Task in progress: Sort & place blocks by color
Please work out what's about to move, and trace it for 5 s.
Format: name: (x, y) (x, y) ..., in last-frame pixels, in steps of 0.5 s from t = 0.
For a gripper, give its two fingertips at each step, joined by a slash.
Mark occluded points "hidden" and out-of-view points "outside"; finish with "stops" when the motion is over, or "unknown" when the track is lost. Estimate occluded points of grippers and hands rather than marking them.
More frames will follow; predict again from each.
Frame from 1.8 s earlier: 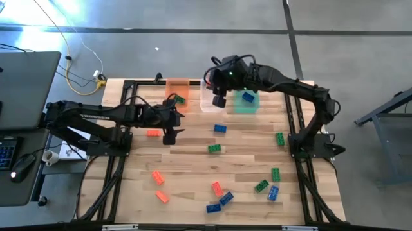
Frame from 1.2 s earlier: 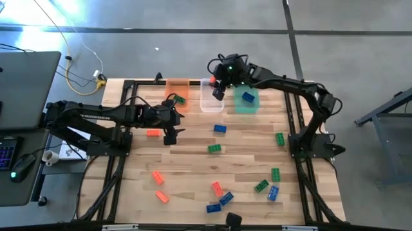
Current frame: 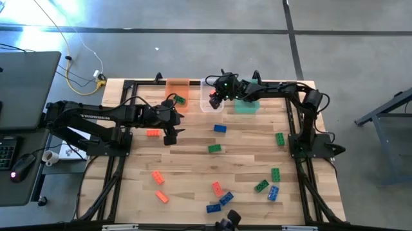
red block: (213, 95) (214, 101) stops
robot's right gripper: (210, 96)/(213, 92) (209, 96)/(214, 90) (211, 111)/(213, 104) (218, 154)/(216, 145) (226, 180)/(222, 171) (230, 196)/(224, 184) (229, 201)/(223, 190) (231, 203)/(225, 192) (232, 202)/(226, 192) (229, 200)/(226, 195) (234, 201)/(232, 196)

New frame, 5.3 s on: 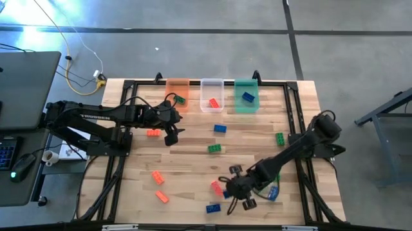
blue block: (229, 192) (222, 151) (232, 96) (242, 81) (243, 86) (243, 94) (244, 99) hidden hidden hidden hidden
robot's left gripper: (182, 119)/(185, 129) (182, 119)/(185, 129) (183, 119)/(184, 129) (183, 118)/(184, 129) (183, 119)/(184, 130) (183, 119)/(184, 130) (183, 119)/(184, 130) (183, 118)/(184, 130) (176, 132)/(174, 144) (163, 155)/(156, 165) (160, 167)/(152, 176)
robot's right gripper: (234, 194)/(232, 189) (225, 152)/(224, 146) (234, 99)/(236, 95) (246, 83)/(249, 80) (245, 92)/(248, 89) (246, 99)/(249, 96) (246, 102)/(250, 98) (245, 102)/(251, 96) (241, 95)/(248, 89) stops

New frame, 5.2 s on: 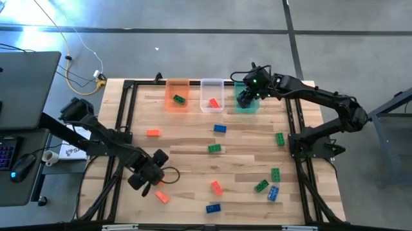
red block: hidden hidden hidden hidden hidden (192, 144) (198, 146) (202, 150) (194, 159) stops
robot's left gripper: (159, 169)/(151, 178) (160, 171)/(152, 180) (159, 171)/(153, 178) (159, 170)/(156, 174) (175, 150)/(173, 154) (192, 138)/(191, 143) (205, 130)/(205, 135) (202, 147)/(201, 152) (195, 159)/(192, 163) stops
robot's right gripper: (239, 95)/(246, 90) (238, 97)/(245, 91) (236, 101)/(242, 95) (235, 105)/(240, 99) (225, 120)/(228, 112) (215, 126)/(218, 119) (214, 127)/(218, 120) (214, 140)/(213, 130) (208, 157)/(204, 146) (202, 162)/(197, 152) (200, 167)/(195, 157)

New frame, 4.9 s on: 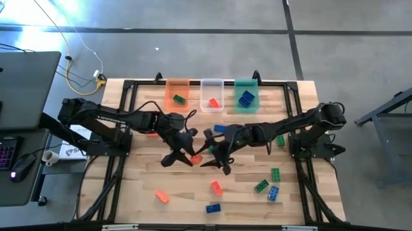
red block: (196, 159) (198, 160) (198, 159) (200, 152) (204, 124) (209, 90) (210, 82) (212, 88) (215, 93) stops
robot's left gripper: (196, 160)/(193, 164) (199, 160)/(196, 164) (201, 158)/(196, 164) (200, 147)/(196, 156) (190, 123)/(189, 133) (179, 115)/(180, 125) stops
robot's right gripper: (200, 166)/(195, 156) (199, 164)/(196, 158) (198, 162)/(196, 158) (198, 156)/(197, 153) (200, 134)/(200, 130) (206, 92)/(207, 89) (207, 83)/(209, 81) (211, 87)/(212, 85) (213, 91)/(216, 87) (214, 92)/(217, 88) (219, 113)/(221, 109)

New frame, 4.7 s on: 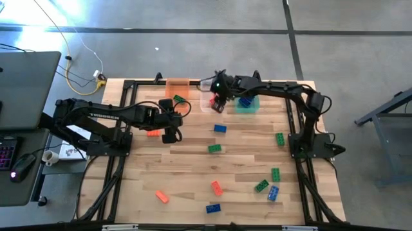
robot's left gripper: (177, 115)/(178, 125) (178, 115)/(179, 125) (178, 115)/(179, 125) (179, 115)/(180, 125) (181, 114)/(182, 124) (181, 114)/(182, 124) (181, 114)/(182, 124) (181, 114)/(182, 124) (181, 114)/(182, 124) (181, 114)/(182, 124) (188, 120)/(191, 129)
robot's right gripper: (216, 100)/(218, 95) (224, 120)/(225, 116) (239, 137)/(241, 132) (253, 152)/(254, 146) (261, 168)/(260, 158) (265, 179)/(262, 169) (266, 189)/(261, 179) (266, 189)/(261, 180) (265, 190)/(260, 182) (262, 188)/(261, 183) (238, 174)/(238, 169)

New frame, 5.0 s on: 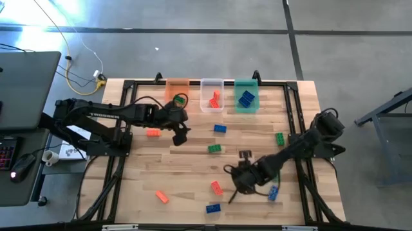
green block: hidden hidden (213, 122) (207, 119) (204, 116) (203, 113) (203, 113) (195, 109) hidden hidden (180, 85)
robot's left gripper: (188, 120)/(191, 129) (199, 121)/(202, 129) (202, 120)/(205, 126) (202, 116)/(206, 121) (203, 114)/(206, 119) (204, 114)/(206, 117) (204, 114)/(205, 116) (196, 109)/(197, 112) (178, 96)/(180, 98) (176, 85)/(178, 86) (177, 86)/(179, 88)
robot's right gripper: (238, 174)/(238, 169) (222, 142)/(222, 137) (216, 123)/(217, 118) (209, 120)/(210, 116) (205, 118)/(206, 113) (204, 117)/(205, 112) (205, 117)/(206, 110) (206, 116)/(210, 105) (205, 127)/(209, 116) (207, 133)/(211, 122) (207, 133)/(211, 122)

